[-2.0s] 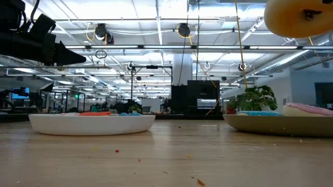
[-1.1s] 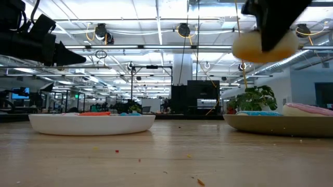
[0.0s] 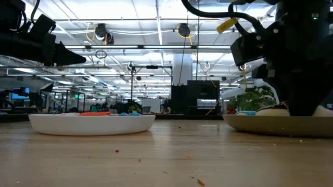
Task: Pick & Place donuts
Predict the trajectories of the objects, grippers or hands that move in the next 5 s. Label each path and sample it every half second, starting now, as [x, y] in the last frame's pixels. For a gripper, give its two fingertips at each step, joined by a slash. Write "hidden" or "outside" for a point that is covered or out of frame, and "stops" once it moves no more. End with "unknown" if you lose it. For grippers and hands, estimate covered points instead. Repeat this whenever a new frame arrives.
robot's left gripper: [87, 60]/[88, 60] [87, 60]/[88, 60] [87, 60]/[88, 60] [87, 61]/[88, 60] [87, 62]/[87, 62] [87, 63]/[87, 63] [88, 51]/[87, 51] [82, 19]/[82, 19] [84, 27]/[84, 27] [87, 57]/[87, 57] [85, 51]/[85, 51]
robot's right gripper: [288, 120]/[287, 120] [301, 121]/[288, 118] [304, 93]/[285, 97] outside/[264, 10] [270, 17]/[265, 22] [264, 30]/[264, 30] outside [288, 6]/[288, 6] [272, 26]/[272, 26] [263, 44]/[263, 44] [263, 45]/[263, 45]

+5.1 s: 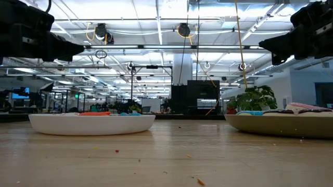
robot's left gripper: [85, 48]/[85, 48] [87, 56]/[87, 56] [87, 53]/[87, 53] [86, 56]/[86, 56] [86, 59]/[85, 58] stops

